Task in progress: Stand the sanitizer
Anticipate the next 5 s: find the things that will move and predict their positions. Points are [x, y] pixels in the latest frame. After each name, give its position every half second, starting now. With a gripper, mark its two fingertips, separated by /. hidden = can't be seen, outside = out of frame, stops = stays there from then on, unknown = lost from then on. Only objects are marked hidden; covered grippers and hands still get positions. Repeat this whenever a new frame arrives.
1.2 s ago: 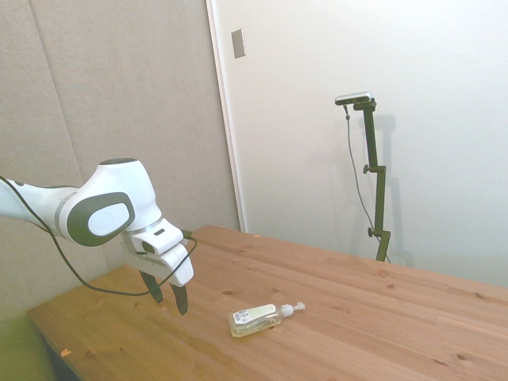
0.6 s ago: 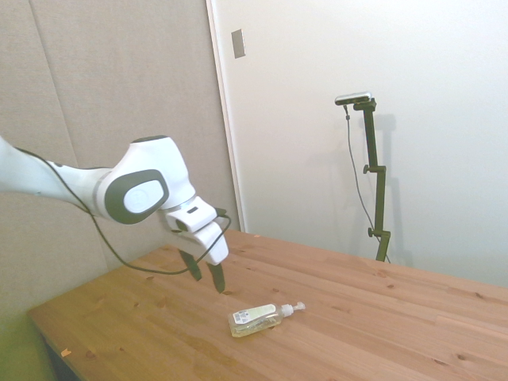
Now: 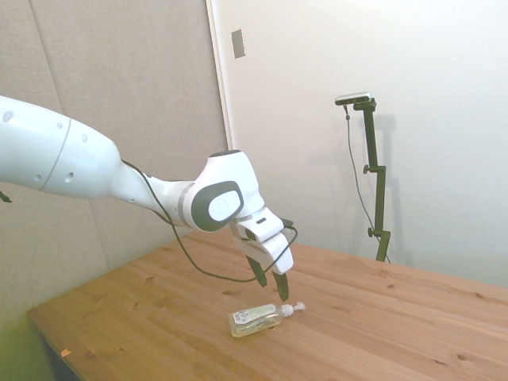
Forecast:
clear sanitizer pump bottle: [262, 319] [262, 319] [262, 319] [262, 319] [263, 319] [261, 323] [269, 303] [264, 275] [287, 264] [290, 265] [292, 266]
gripper: [284, 296]/[265, 283] [302, 314]/[284, 300] [304, 321]/[287, 306] [304, 322]/[288, 306] [299, 317]/[291, 310] [294, 310]/[292, 308] [296, 277]/[294, 275] [280, 243]/[279, 242] [295, 232]/[294, 231] [297, 237]/[296, 236] [295, 238]/[294, 237]

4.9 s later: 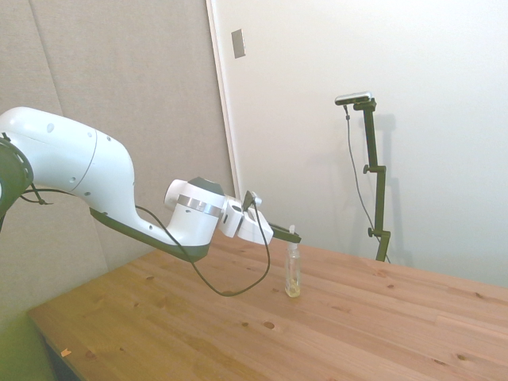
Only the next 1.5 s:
gripper: [296, 238]/[295, 237] [295, 243]/[292, 239] [285, 256]/[279, 248] [245, 276]/[233, 266]

